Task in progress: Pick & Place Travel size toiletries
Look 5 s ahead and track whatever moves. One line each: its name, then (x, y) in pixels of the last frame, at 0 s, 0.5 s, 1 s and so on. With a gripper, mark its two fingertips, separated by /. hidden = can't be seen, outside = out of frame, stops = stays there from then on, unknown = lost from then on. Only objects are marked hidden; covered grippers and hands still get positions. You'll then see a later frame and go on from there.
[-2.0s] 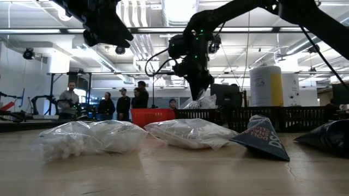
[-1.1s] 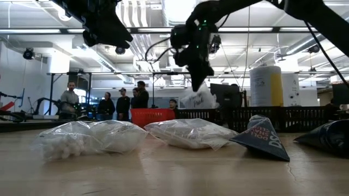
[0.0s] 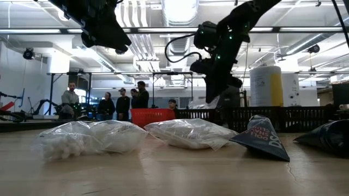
robot's right gripper: (207, 103)/(207, 103) (202, 101)/(202, 101) (201, 103)/(208, 105) (191, 93)/(201, 96) (190, 91)/(202, 94) (192, 92)/(205, 96) (193, 92)/(205, 95) (196, 93)/(206, 96) stops

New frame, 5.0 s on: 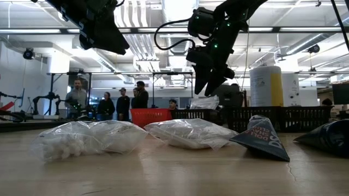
clear bag of cotton swabs: (90, 139) (90, 139) (90, 139) (90, 139) (90, 139) (90, 139) (96, 134) (114, 103) (133, 74) (160, 59) (179, 72)
robot's left gripper: (124, 52)/(128, 46) (123, 53)/(127, 47) (123, 53)/(127, 48) (121, 55)/(124, 48) (109, 88)/(107, 77) (97, 118)/(91, 104) (103, 149)/(100, 144) (100, 132)/(100, 132) (131, 60)/(131, 60) (152, 45)/(152, 45) (175, 58)/(175, 58)
robot's right gripper: (196, 94)/(205, 96) (195, 93)/(206, 96) (198, 94)/(210, 97) (209, 91)/(216, 94) (218, 91)/(223, 94) (240, 95)/(243, 98) (239, 88)/(243, 97) (231, 87)/(237, 95) (202, 73)/(214, 82) (205, 48)/(218, 63) (222, 49)/(236, 65)

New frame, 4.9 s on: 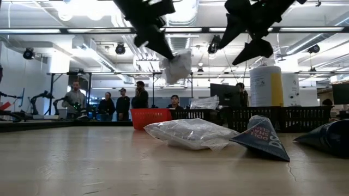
clear bag of cotton swabs: (177, 67) (189, 93) (191, 102) (193, 112) stops
robot's left gripper: (170, 56)/(170, 56) (183, 81)/(183, 81) (190, 96)/(190, 96) (189, 104)/(189, 106) (185, 91)/(185, 98) (175, 55)/(179, 58) (168, 34)/(175, 27) (165, 35)/(173, 26) (140, 54)/(145, 48) (138, 50)/(140, 45) (139, 69)/(146, 60)
robot's right gripper: (219, 49)/(232, 65) (233, 45)/(246, 62) (235, 42)/(248, 59) (235, 45)/(248, 61) (235, 44)/(248, 61) (235, 45)/(247, 61) (236, 47)/(248, 63) (237, 44)/(247, 62) (212, 57)/(227, 78) (210, 63)/(228, 85) (235, 63)/(240, 87)

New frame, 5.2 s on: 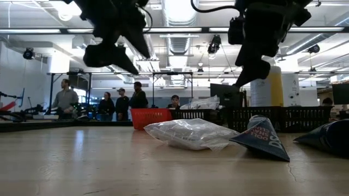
clear bag of white pads: (191, 134) (191, 134) (191, 134) (191, 134) (192, 134) (193, 134) (184, 112) (169, 74) (157, 35) (157, 2) hidden
robot's left gripper: (136, 74)/(147, 60) (127, 91)/(147, 71) (162, 97)/(177, 85) (178, 114)/(188, 103) (182, 135)/(192, 120) (189, 136)/(197, 121) (199, 121)/(199, 120) (179, 71)/(179, 71) (149, 20)/(149, 20) outside outside
robot's right gripper: (237, 65)/(238, 86) (239, 65)/(237, 85) (236, 64)/(237, 85) (236, 65)/(238, 86) (236, 65)/(238, 86) (236, 65)/(238, 86) (235, 67)/(238, 87) (232, 64)/(235, 85) (223, 40)/(225, 64) outside/(202, 16) outside

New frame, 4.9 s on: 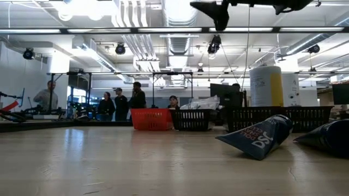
clear bag of white pads: hidden hidden hidden hidden hidden (174, 1) (190, 27) (201, 78) (193, 96) (199, 102) (199, 103)
robot's left gripper: outside outside outside outside outside outside (150, 24)/(156, 18) (136, 48)/(149, 36) (137, 59)/(151, 47) (135, 65)/(150, 53) (135, 65)/(150, 53)
robot's right gripper: outside/(190, 4) outside outside outside outside outside (189, 27)/(189, 28) (204, 80)/(204, 80) (199, 94)/(199, 94) (202, 104)/(202, 105) (197, 101)/(200, 106)

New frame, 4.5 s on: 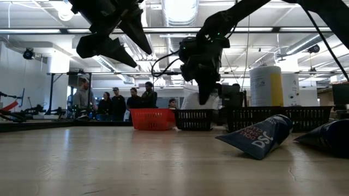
robot's left gripper: (135, 65)/(150, 53) (135, 65)/(150, 53) (135, 64)/(150, 52) (138, 62)/(152, 49) (139, 62)/(152, 50) (142, 61)/(154, 48) (146, 61)/(159, 44) (145, 60)/(161, 40) stops
robot's right gripper: (202, 104)/(202, 105) (197, 101)/(200, 106) (198, 80)/(203, 88) (199, 51)/(204, 65) (215, 45)/(223, 62) (261, 55)/(280, 71) (302, 69)/(317, 82) (327, 67)/(331, 80) (328, 69)/(338, 80) (327, 50)/(347, 71) (324, 43)/outside

